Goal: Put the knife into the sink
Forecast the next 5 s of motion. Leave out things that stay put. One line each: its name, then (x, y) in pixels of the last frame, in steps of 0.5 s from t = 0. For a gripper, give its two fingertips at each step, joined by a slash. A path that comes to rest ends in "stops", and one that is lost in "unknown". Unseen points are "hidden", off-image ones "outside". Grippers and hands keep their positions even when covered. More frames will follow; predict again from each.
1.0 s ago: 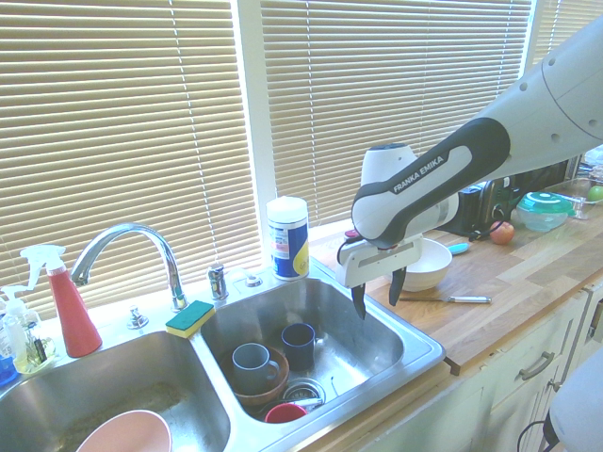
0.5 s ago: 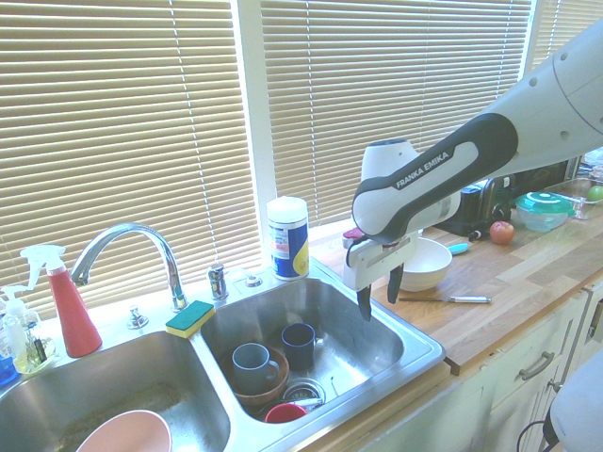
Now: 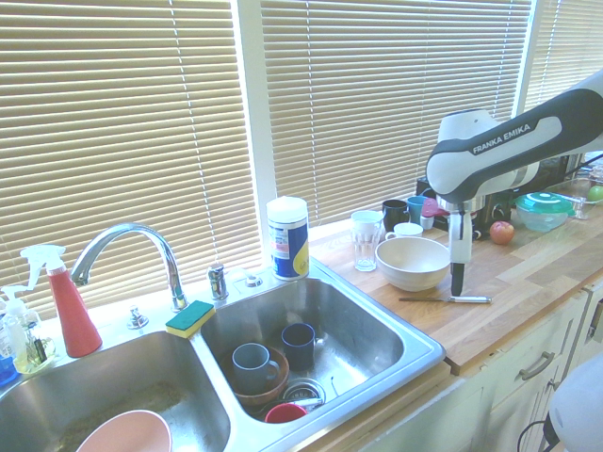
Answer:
silver knife: (447, 299) (447, 299) (447, 299) (447, 299) (447, 299) (446, 299) (445, 297) (436, 297) (403, 298) (368, 300) (298, 320)
robot gripper: (456, 297)/(458, 282) (466, 303)/(466, 288) (476, 309)/(475, 294) (479, 311)/(477, 296) (480, 311)/(478, 297) (478, 306)/(477, 300) (475, 304)/(474, 301) (467, 305)/(466, 302) (435, 307)/(435, 303) (401, 311)/(402, 306) (319, 341)/(323, 337)

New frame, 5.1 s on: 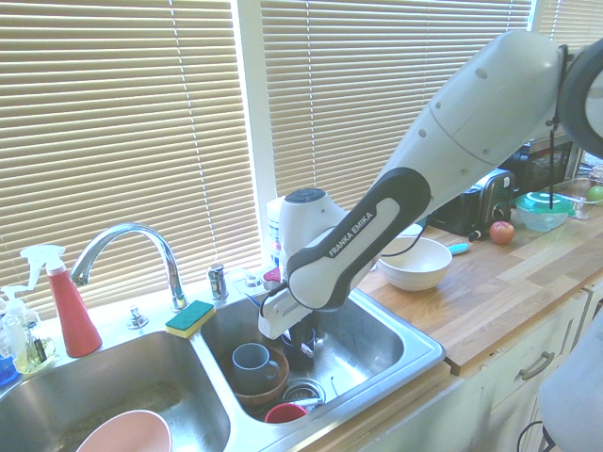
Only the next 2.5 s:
silver knife: (280, 326) (278, 343) (281, 359) (285, 364) (288, 368) (291, 372)
robot gripper: (297, 348)/(302, 345) (286, 369)/(293, 366) (286, 385)/(293, 382) (286, 389)/(296, 385) (281, 392)/(301, 384) (274, 378)/(305, 368)

